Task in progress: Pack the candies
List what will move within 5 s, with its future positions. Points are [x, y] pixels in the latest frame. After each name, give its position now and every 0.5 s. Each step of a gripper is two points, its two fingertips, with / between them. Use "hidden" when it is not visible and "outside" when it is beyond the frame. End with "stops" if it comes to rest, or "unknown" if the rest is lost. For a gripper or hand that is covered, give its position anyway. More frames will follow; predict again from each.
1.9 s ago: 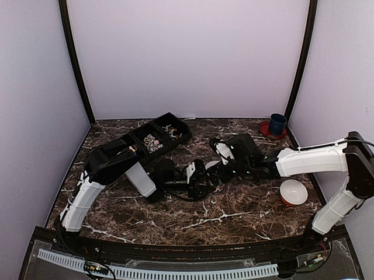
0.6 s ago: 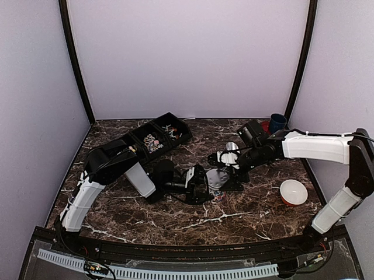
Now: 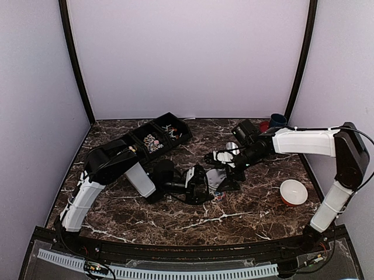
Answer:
robot's right gripper: [218, 190]/[216, 170] [216, 189]/[216, 171] [211, 186]/[219, 169] [205, 182]/[219, 167] [215, 184]/[223, 167] [216, 187]/[219, 167] [214, 188]/[215, 168] [214, 186]/[216, 168] [210, 182]/[218, 167] [207, 179]/[220, 166] [209, 175]/[223, 161]

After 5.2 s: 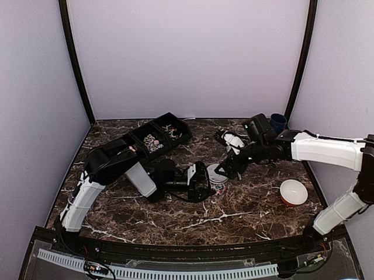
clear candy jar: [217, 181] [217, 184] [217, 185] [217, 185] [217, 186] [218, 187] [218, 188] [218, 187] [219, 186] [219, 180] [213, 171]
silver jar lid: [217, 173] [218, 176] [218, 177] [217, 178] [217, 178] [218, 179] [218, 180] [218, 180] [220, 177] [219, 172] [214, 162]
robot's left gripper: [213, 180]/[214, 194] [213, 183]/[213, 198] [214, 185]/[213, 200] [214, 185]/[213, 200] [214, 185]/[213, 200] [215, 185]/[214, 200] [215, 187]/[213, 202] [215, 186]/[214, 201] [215, 183]/[216, 198] [213, 179]/[216, 194] [205, 169]/[213, 181]
robot's right gripper: [215, 172]/[227, 156] [224, 187]/[226, 165] [222, 187]/[219, 166] [220, 190]/[216, 171] [219, 189]/[216, 169] [218, 190]/[216, 172] [215, 191]/[218, 173] [212, 187]/[219, 171] [210, 182]/[222, 167] [225, 160]/[243, 148] [233, 164]/[252, 154]

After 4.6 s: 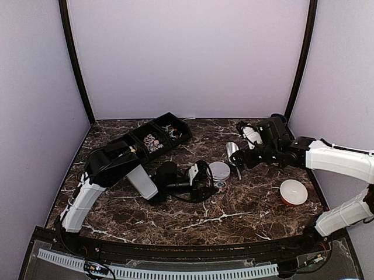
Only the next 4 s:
clear candy jar: [219, 178] [211, 168] [205, 160] [202, 156] [199, 155] [191, 158] [190, 162] stops
silver jar lid: [219, 170] [211, 158] [205, 149] [202, 146] [198, 146] [191, 149] [190, 153] stops
robot's left gripper: [211, 176]/[216, 190] [204, 168]/[213, 178] [197, 163]/[209, 169] [193, 162]/[209, 166] [189, 162]/[206, 165] [180, 167]/[199, 170] [174, 171]/[195, 177] [166, 178]/[187, 185] [136, 159]/[160, 165]
robot's right gripper: [230, 158]/[249, 147] [233, 166]/[252, 157] [232, 164]/[251, 155] [233, 163]/[252, 154] [233, 163]/[252, 155] [233, 165]/[253, 157] [233, 164]/[252, 156] [235, 165]/[254, 157] [253, 153]/[275, 149]

